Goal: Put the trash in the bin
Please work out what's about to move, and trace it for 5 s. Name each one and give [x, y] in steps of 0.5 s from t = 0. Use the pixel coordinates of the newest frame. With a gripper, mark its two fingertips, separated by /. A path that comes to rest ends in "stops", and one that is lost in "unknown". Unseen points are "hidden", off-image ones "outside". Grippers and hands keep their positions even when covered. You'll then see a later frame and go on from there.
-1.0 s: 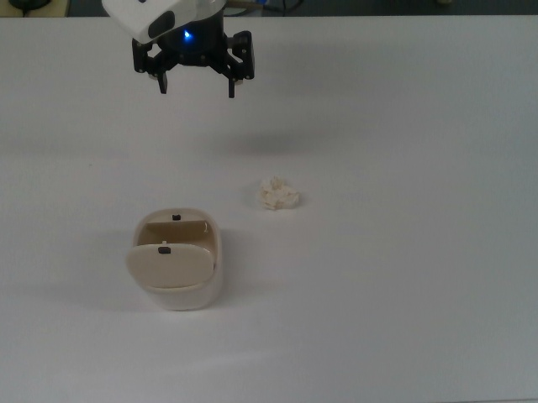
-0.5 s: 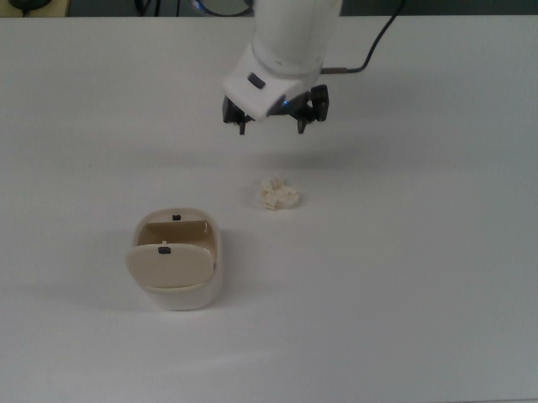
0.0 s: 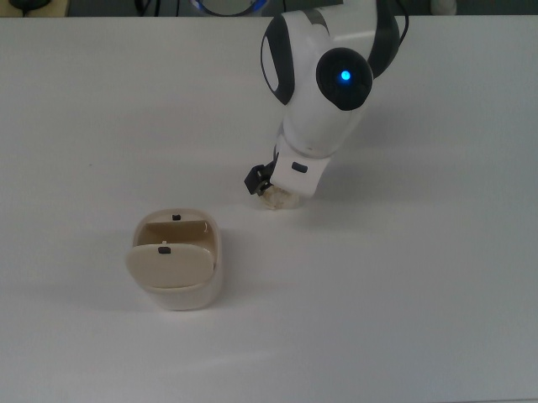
crumpled white paper ball: [278, 194] [280, 195] [261, 186] [219, 176] [180, 203] [175, 234] hidden hidden hidden hidden hidden
gripper: [260, 189]/[302, 172] [268, 197]/[296, 185] [269, 196]/[275, 193] [204, 149]/[212, 148] [170, 200]/[182, 199] [153, 222]/[192, 220] [165, 184]/[226, 180] [169, 91]/[231, 92] [164, 80]/[226, 83] stops

